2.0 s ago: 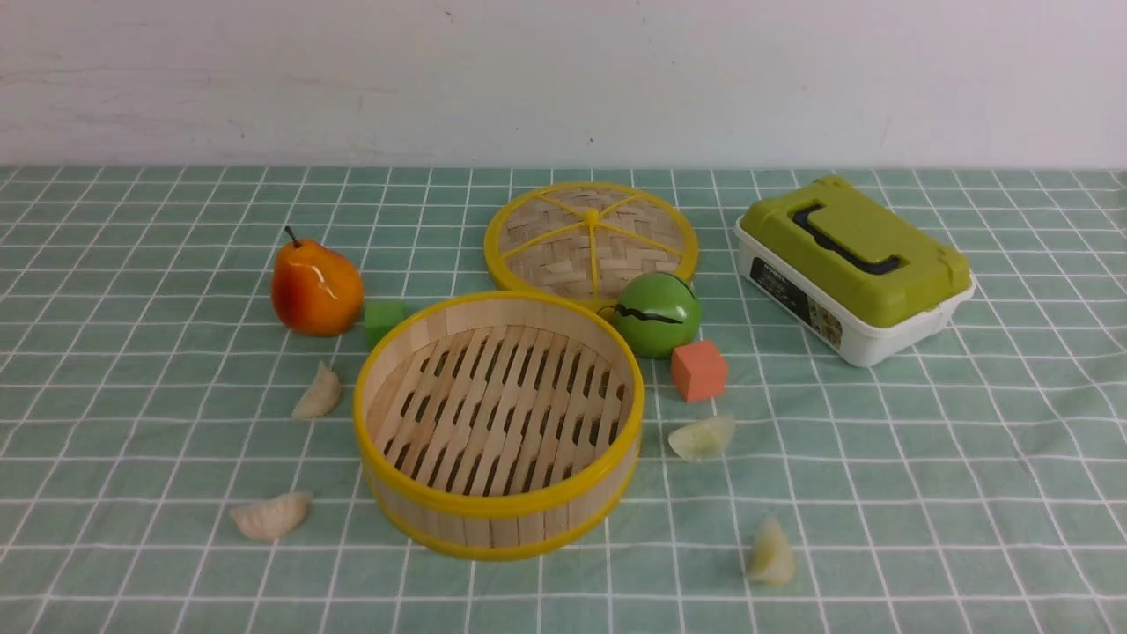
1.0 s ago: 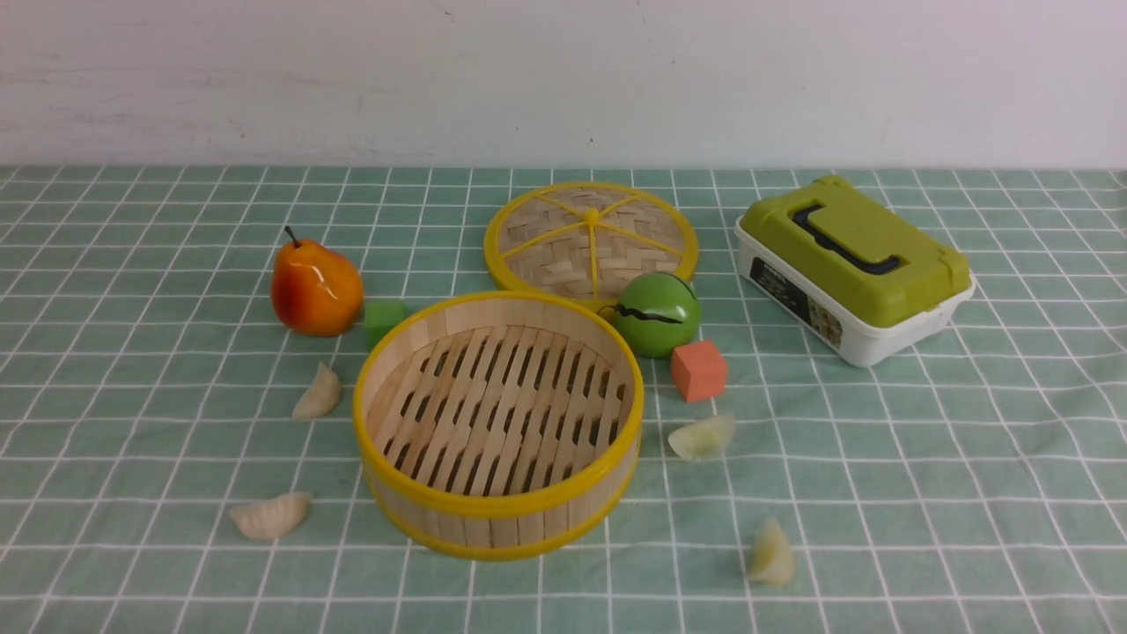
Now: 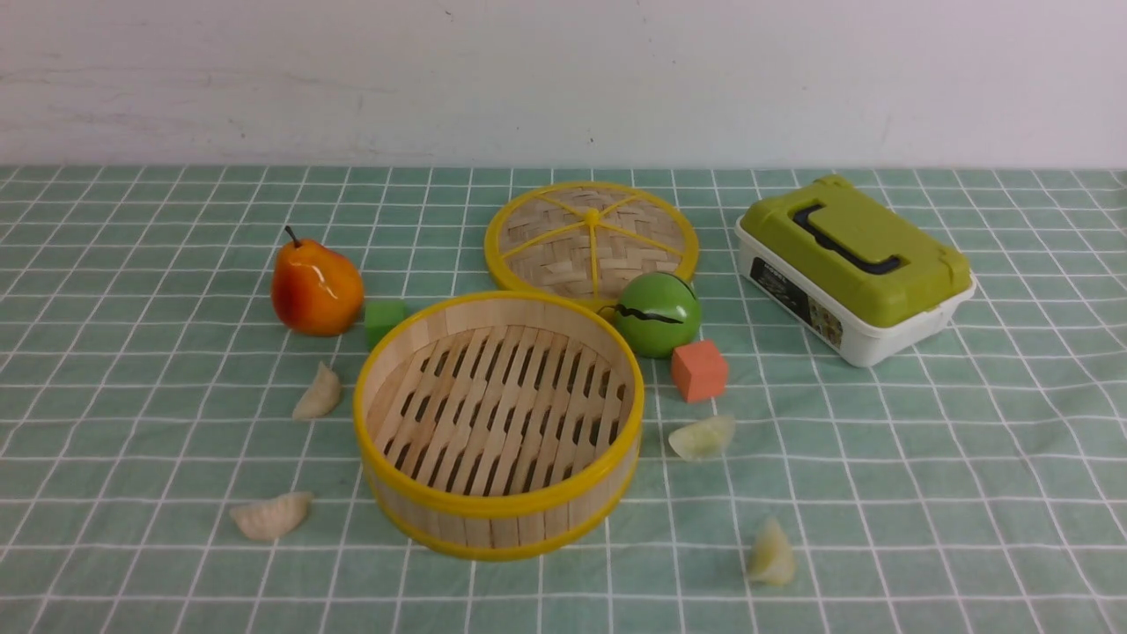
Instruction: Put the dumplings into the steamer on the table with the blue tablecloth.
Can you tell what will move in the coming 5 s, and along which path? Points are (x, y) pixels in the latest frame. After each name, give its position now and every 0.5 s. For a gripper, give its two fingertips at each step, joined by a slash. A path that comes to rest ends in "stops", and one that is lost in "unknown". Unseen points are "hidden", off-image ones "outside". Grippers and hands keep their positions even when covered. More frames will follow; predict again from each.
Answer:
white dumpling: (319, 394) (319, 394) (319, 394) (319, 394) (319, 394) (305, 397) (425, 315) (451, 365) (458, 375) stops
white dumpling: (271, 516) (271, 516) (271, 516) (271, 516) (271, 516) (271, 516) (271, 516) (271, 516) (271, 516) (291, 490) (340, 425)
robot's left gripper: outside outside (169, 446)/(169, 446) (270, 333)/(270, 333) (303, 347)/(341, 346) (315, 406)/(339, 405) (435, 245)/(461, 241) (455, 374)/(493, 373) (335, 264)/(387, 265) (255, 465)/(296, 481) (282, 512)/(304, 524)

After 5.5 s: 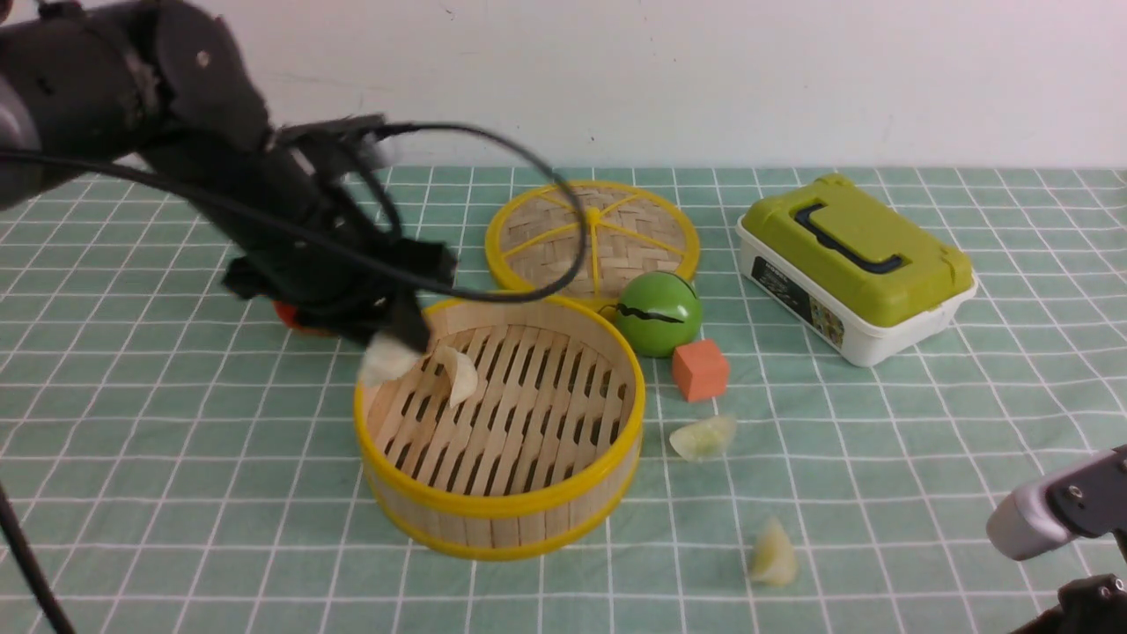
white dumpling: (389, 359) (541, 358) (549, 373) (549, 373) (549, 373) (549, 373) hidden hidden hidden hidden (549, 373)
pale green dumpling: (771, 555) (771, 555) (771, 555) (774, 557) (788, 569) (803, 582) (714, 547) (556, 481) (491, 453) stops
robot's left gripper: (383, 359)/(410, 358) (556, 359)/(580, 355) (540, 324)/(587, 314) (285, 166)/(285, 166) outside outside outside (25, 595)/(25, 595) (23, 593)/(23, 593) (22, 594)/(23, 594) (27, 585)/(29, 585)
robot's right gripper: outside outside outside (890, 599)/(926, 590) (778, 533)/(822, 524) (744, 572)/(778, 559) (711, 412)/(744, 396) (470, 412)/(500, 398) (442, 434)/(500, 411) (688, 337)/(753, 323) (679, 424)/(741, 436)

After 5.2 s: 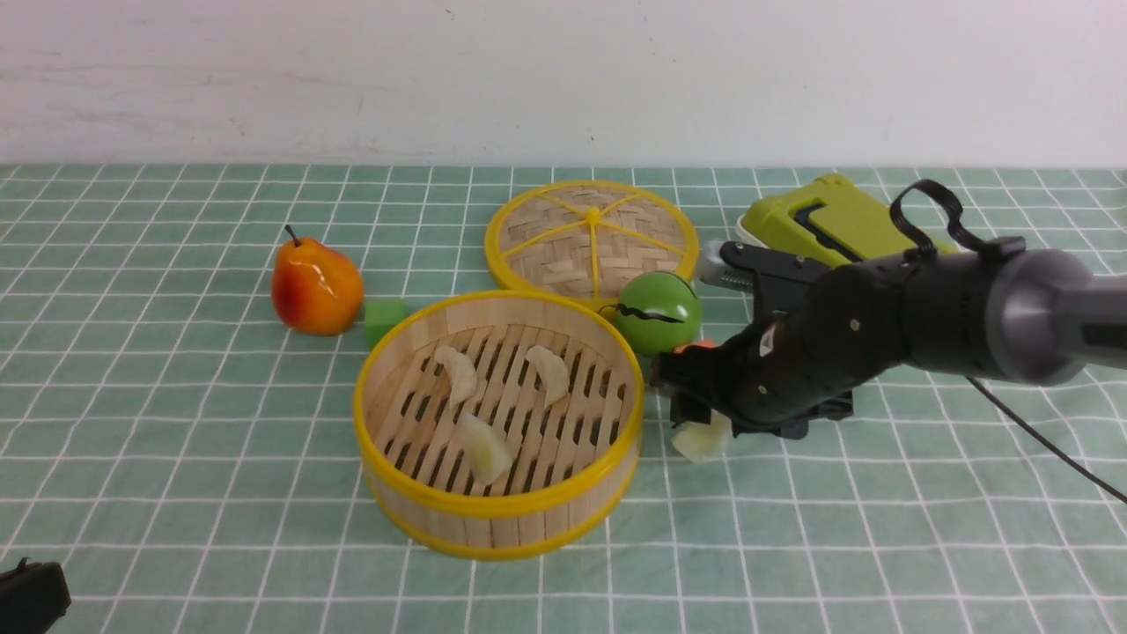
pale green dumpling: (701, 437) (707, 442) (699, 413) (680, 365) hidden (527, 433) stops
robot's right gripper: (674, 412)/(731, 421) (685, 446)/(732, 446) (706, 430)/(742, 428) (558, 383)/(595, 373) (514, 449)/(549, 440) (542, 340)/(598, 329) outside (1074, 556)/(1074, 555) (1070, 599)/(1071, 598) outside outside

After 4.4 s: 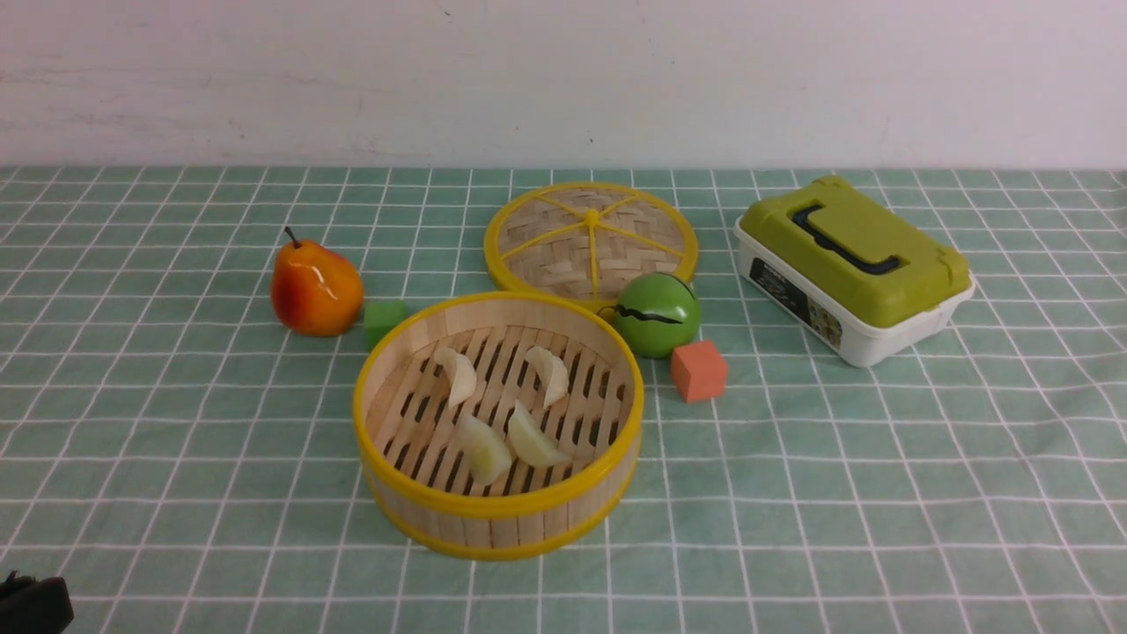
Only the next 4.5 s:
robot's left gripper: (24, 600)/(48, 602) (23, 601)/(48, 602) (22, 601)/(49, 603) (20, 601)/(51, 603) outside outside outside stops

